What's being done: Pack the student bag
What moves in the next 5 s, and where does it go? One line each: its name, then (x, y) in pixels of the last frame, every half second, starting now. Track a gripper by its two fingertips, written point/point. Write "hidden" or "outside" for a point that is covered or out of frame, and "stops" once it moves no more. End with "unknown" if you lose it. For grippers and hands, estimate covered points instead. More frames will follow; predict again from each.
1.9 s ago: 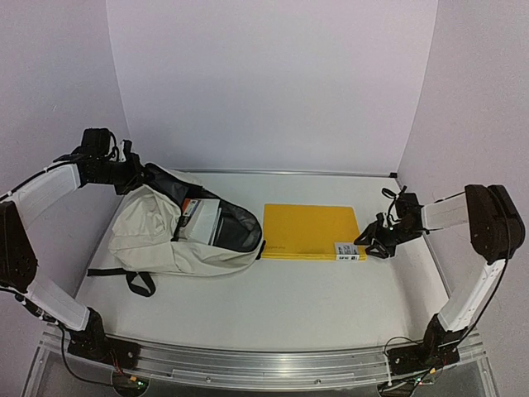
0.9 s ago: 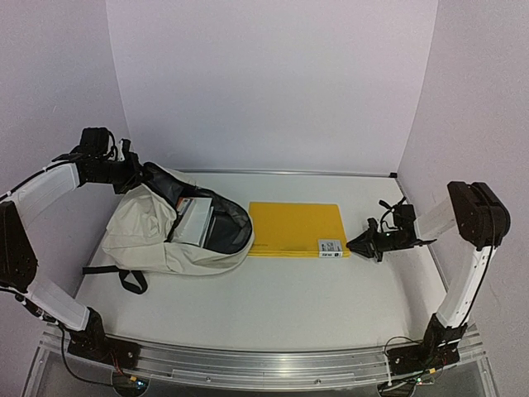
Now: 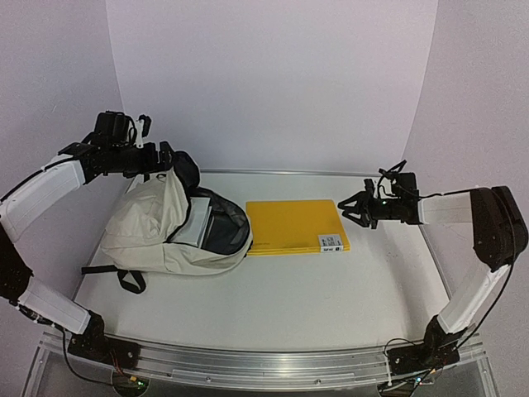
cream backpack: (175, 227) (175, 227) (176, 227) (171, 227) (168, 227) (163, 226) stops
yellow folder: (295, 227) (295, 227) (293, 227) (288, 225) (284, 222) (280, 218) (277, 215) (276, 212) (275, 209) (274, 202) (274, 173)
left gripper: (177, 160)/(175, 163) (178, 161)/(154, 175) (183, 161)/(157, 175) (185, 165)/(159, 178) (191, 171)/(166, 183) (257, 211)/(241, 216) (287, 241)/(274, 239) (290, 242)/(277, 238) (288, 229)/(279, 224) (284, 210)/(278, 206) (261, 159)/(257, 160)
right gripper: (337, 205)/(342, 214) (348, 226)/(356, 237) (341, 239)/(347, 246) (337, 236)/(342, 242) (334, 233)/(338, 238) (329, 224)/(332, 229) (327, 219)/(329, 224) (329, 204)/(333, 212) (333, 182)/(340, 195) (337, 163)/(345, 180) (336, 162)/(343, 177)

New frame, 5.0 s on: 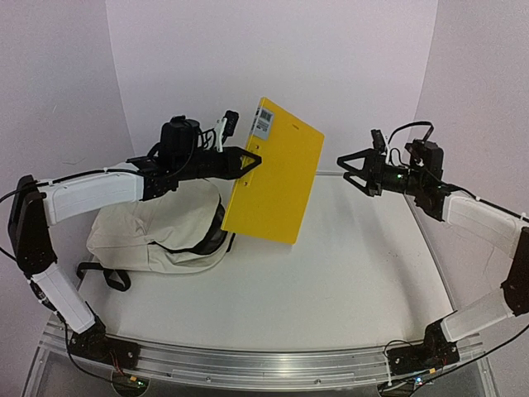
cream backpack: (160, 226) (160, 226) (160, 226) (160, 226) (160, 226) (160, 226) (160, 226) (160, 226) (163, 227) (186, 232) (233, 235)
yellow folder: (274, 174) (278, 165) (258, 202) (251, 232) (264, 231) (316, 192) (331, 178) (333, 185) (332, 183) (333, 174) (337, 177)
left gripper: (261, 160)/(258, 161) (255, 146)/(251, 149) (238, 175)/(235, 176) (233, 199)/(230, 199) (235, 202)/(230, 203) (228, 183)/(220, 190) (250, 195)/(237, 212) (239, 215)/(226, 225) (226, 221)/(221, 221) (234, 206)/(230, 207) (241, 169)/(238, 171)
right gripper: (337, 160)/(344, 175) (322, 177)/(330, 194) (331, 166)/(334, 181) (321, 178)/(318, 186) (310, 191)/(315, 193) (350, 164)/(353, 167) (366, 160)/(369, 163) (367, 168)/(369, 170) (367, 166)/(369, 168) (373, 157)/(376, 159) (384, 157)/(386, 159)

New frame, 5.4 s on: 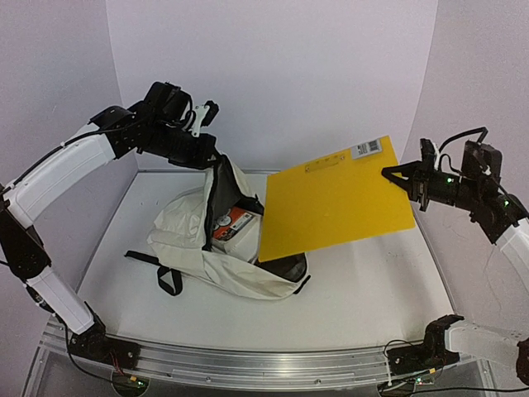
cream backpack: (225, 235) (225, 234) (225, 234) (226, 234) (226, 233) (224, 231) (224, 230) (224, 229) (224, 228) (220, 229) (214, 231)
yellow folder: (335, 202) (325, 227) (317, 228) (308, 214) (293, 211) (289, 213) (285, 213) (274, 212) (246, 215) (212, 218) (208, 223)
left gripper: (220, 158)/(217, 161) (225, 157)/(223, 160) (230, 159)/(227, 162) (234, 163)/(231, 165) (236, 163)/(234, 165) (233, 163)/(231, 165) (232, 163)/(230, 165) (233, 163)/(231, 165) (239, 163)/(236, 165) (249, 167)/(247, 170) (251, 173)/(249, 176)
right gripper: (381, 171)/(384, 174) (369, 191)/(373, 193) (361, 194)/(364, 196) (355, 189)/(358, 191) (339, 191)/(342, 193) (333, 193)/(336, 195) (330, 194)/(333, 197) (317, 196)/(320, 199) (286, 202)/(288, 206) (252, 204)/(256, 210) (252, 205)/(262, 220)

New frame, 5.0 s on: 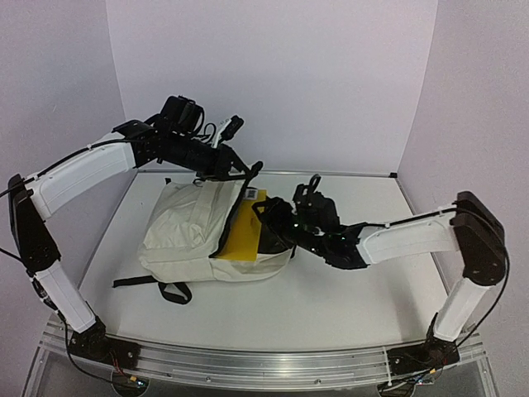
cream backpack: (213, 232) (217, 235) (217, 235) (213, 242) (211, 251) (212, 251) (212, 251) (212, 251) (212, 251) (214, 255) (218, 261)
left gripper: (251, 174)/(249, 176) (234, 164)/(212, 174) (191, 200)/(167, 217) (165, 221)/(138, 240) (155, 232)/(129, 254) (158, 231)/(133, 254) (159, 212)/(134, 233) (162, 207)/(135, 227) (183, 189)/(157, 203) (217, 183)/(198, 190) (238, 199)/(227, 203)
right gripper: (252, 205)/(263, 221) (303, 195)/(316, 210) (291, 215)/(296, 222) (275, 253)/(278, 257) (272, 264)/(278, 271) (275, 227)/(287, 234) (253, 203)/(261, 208) (241, 197)/(245, 201) (243, 197)/(245, 200) (255, 198)/(257, 202) (268, 206)/(269, 209)

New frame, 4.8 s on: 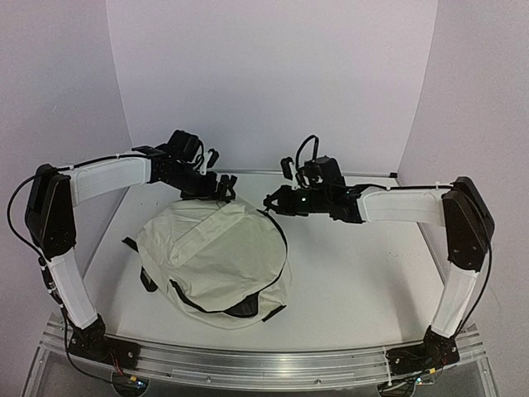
cream backpack: (217, 259) (216, 264) (209, 268) (209, 267) (212, 265) (212, 264) (218, 253) (230, 234) (231, 232) stops
left gripper: (236, 197)/(225, 201) (241, 201)/(229, 205) (239, 200)/(226, 205) (237, 188)/(217, 195) (222, 198)/(200, 207) (196, 227)/(177, 235) (194, 222)/(178, 230) (210, 194)/(195, 202) (205, 254)/(194, 261) (209, 278)/(204, 275) (216, 279)/(211, 271)
right gripper: (264, 201)/(265, 204) (270, 217)/(272, 220) (266, 234)/(268, 238) (263, 232)/(264, 236) (262, 225)/(264, 229) (262, 224)/(263, 228) (268, 222)/(269, 226) (279, 218)/(280, 222) (282, 217)/(284, 221) stops

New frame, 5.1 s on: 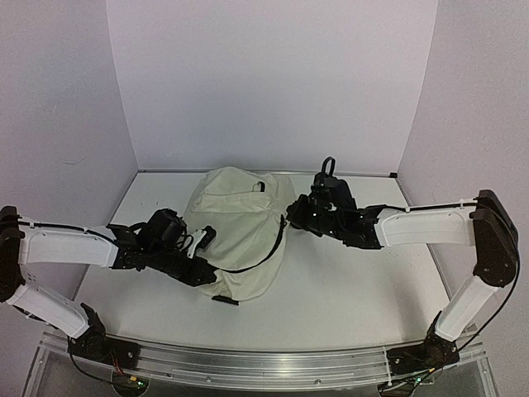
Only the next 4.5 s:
cream backpack: (236, 232) (242, 235) (249, 238) (252, 239) (254, 237) (254, 237) (254, 237) (252, 236) (247, 237) (247, 237)
left gripper: (217, 279)/(212, 270) (249, 239)/(241, 236) (280, 198)/(270, 201) (292, 200)/(285, 203) (295, 205)/(291, 207) (296, 206)/(293, 207) (297, 207)/(293, 208) (294, 204)/(289, 207) (279, 199)/(265, 202) (302, 221)/(280, 222)
right gripper: (286, 214)/(288, 218) (297, 213)/(299, 217) (309, 213)/(310, 216) (311, 213)/(313, 216) (313, 214)/(314, 218) (313, 224)/(314, 227) (312, 236)/(313, 240) (297, 254)/(299, 257) (291, 258)/(293, 261) (290, 259)/(292, 262)

